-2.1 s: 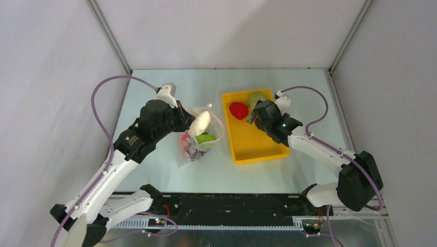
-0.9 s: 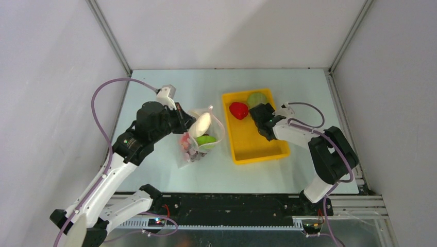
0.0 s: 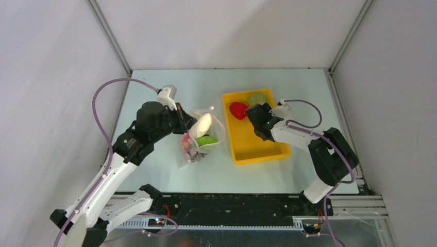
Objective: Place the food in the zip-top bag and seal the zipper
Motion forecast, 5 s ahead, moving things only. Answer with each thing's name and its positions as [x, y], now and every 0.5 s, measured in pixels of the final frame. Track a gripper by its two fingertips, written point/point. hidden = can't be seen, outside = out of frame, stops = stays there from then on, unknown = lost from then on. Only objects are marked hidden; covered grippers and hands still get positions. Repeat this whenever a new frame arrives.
clear zip-top bag with food: [201, 135] [201, 135] [201, 135] [201, 135] [200, 136] [200, 136] [200, 136] [207, 126] [199, 127] [202, 129] [203, 131]
dark red round fruit: hidden [226, 111] [217, 120] [208, 131] [206, 139] [207, 140] [207, 139] [202, 130] [199, 129] [209, 126] [212, 125]
left gripper: [197, 119]/[196, 122] [198, 120]/[197, 123] [199, 120]/[197, 123] [199, 120]/[197, 123] [199, 120]/[197, 123] [198, 120]/[197, 123] [197, 119]/[196, 122] [188, 116]/[186, 118] stops
right gripper: [247, 113]/[259, 133] [227, 117]/[241, 116] [211, 130]/[226, 116] [204, 142]/[217, 127] [206, 137]/[221, 121] [218, 122]/[229, 114] [218, 127]/[221, 124] [208, 111]/[210, 109] [207, 112]/[215, 107] [222, 113]/[226, 103] [229, 115]/[233, 106]

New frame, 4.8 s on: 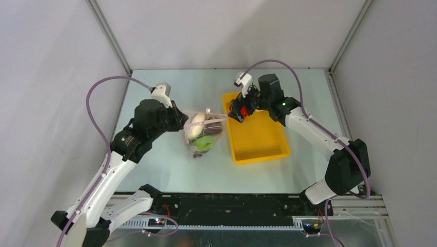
red pepper: [239, 111] [239, 111] [239, 111] [239, 111] [241, 113] [243, 115] [243, 107] [219, 110] [205, 117] [202, 130] [203, 133]
right gripper: [228, 115]/[231, 104] [229, 114]/[236, 108] [230, 112]/[240, 112] [231, 110]/[244, 117] [233, 111]/[245, 119] [234, 112]/[247, 121] [237, 106]/[249, 118] [216, 119]/[229, 108] [203, 127]/[215, 111] [204, 127]/[215, 112] [232, 110]/[244, 105]

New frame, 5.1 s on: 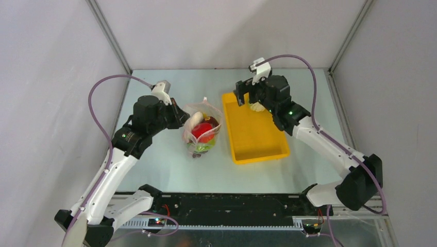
green cabbage: [257, 102] [257, 102] [257, 102] [258, 102] [257, 101] [254, 96] [219, 101] [202, 117] [198, 120] [198, 118] [203, 117]
right gripper: [240, 105]/[253, 102] [245, 103]/[260, 101] [245, 103]/[264, 101] [247, 103]/[264, 101] [248, 102]/[264, 99] [247, 98]/[262, 95] [215, 100]/[227, 92] [198, 116]/[207, 105] [189, 120]/[203, 111] [183, 117]/[208, 94] [201, 113]/[212, 100]

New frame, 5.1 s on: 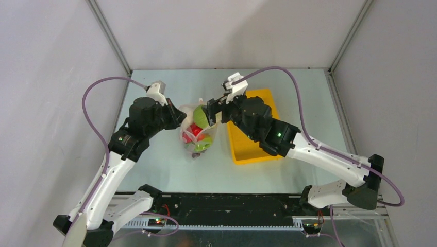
clear zip-top bag with food: [198, 129] [199, 129] [201, 128] [200, 132] [200, 141] stops
red pepper: [198, 132] [198, 132] [201, 133] [206, 137] [208, 144] [210, 147] stops
green cabbage: [203, 117] [204, 116] [198, 115] [194, 121] [196, 133] [198, 135] [204, 133] stops
left gripper: [186, 114]/[185, 117] [187, 114]/[186, 117] [193, 117]/[191, 120] [202, 118]/[199, 124] [211, 118]/[204, 133] [196, 119]/[187, 142] [197, 127]/[188, 146] [191, 120]/[199, 131] [194, 124]/[199, 133] [195, 125]/[199, 131] [196, 125]/[199, 129]
right gripper: [204, 113]/[212, 102] [212, 113]/[216, 111] [201, 106]/[204, 105] [192, 107]/[196, 106] [199, 113]/[203, 114] [199, 120]/[202, 120] stops

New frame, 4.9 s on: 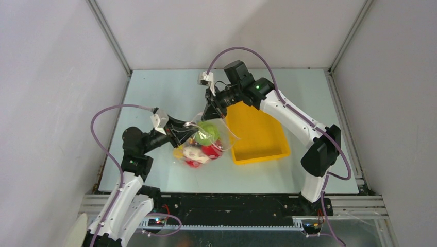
clear zip-top bag with food: [203, 140] [203, 144] [202, 148] [202, 150] [202, 150] [202, 150] [202, 150] [202, 149] [202, 147] stops
red pepper: [212, 149] [212, 152] stops
left gripper: [196, 125]/[199, 129] [195, 127]/[197, 131] [194, 129]/[196, 133] [193, 132]/[194, 134] [194, 132]/[195, 134] [195, 132]/[195, 134] [196, 131]/[196, 133] [195, 130]/[196, 132] [191, 125]/[191, 128] [189, 124]/[189, 126] [188, 123]/[188, 125]
right gripper: [202, 119]/[205, 119] [199, 125]/[202, 125] [196, 130]/[199, 131] [193, 133]/[195, 134] [195, 133]/[197, 134] [195, 132]/[198, 134] [195, 129]/[198, 131] [196, 128]/[199, 130] [210, 129]/[213, 131] [221, 132]/[224, 134] [232, 136]/[234, 137]

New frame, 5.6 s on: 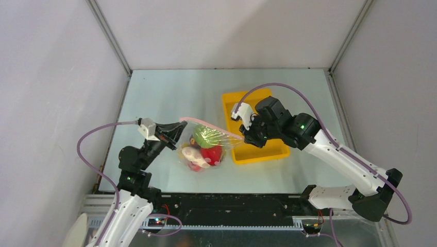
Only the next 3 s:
clear zip-top bag with food: [205, 145] [197, 139] [184, 125] [169, 113] [157, 111] stops
dark red round fruit: [195, 141] [188, 138] [174, 126] [162, 111] hidden hidden hidden
red pepper: [212, 154] [205, 144] [192, 123] [176, 107] [160, 101] stops
green cabbage: [207, 136] [197, 126] [179, 110] [162, 95] [152, 95] stops
left gripper: [186, 121]/[187, 124] [177, 112]/[178, 115] [158, 94]/[161, 96] [147, 80]/[155, 81] [119, 72]/[150, 61] [131, 86]/[158, 78] [176, 104]/[193, 115]
right gripper: [244, 140]/[247, 141] [234, 126]/[247, 144] [252, 127]/[264, 145] [255, 125]/[266, 144] [260, 121]/[269, 139] [276, 118]/[282, 131] [291, 132]/[302, 139]

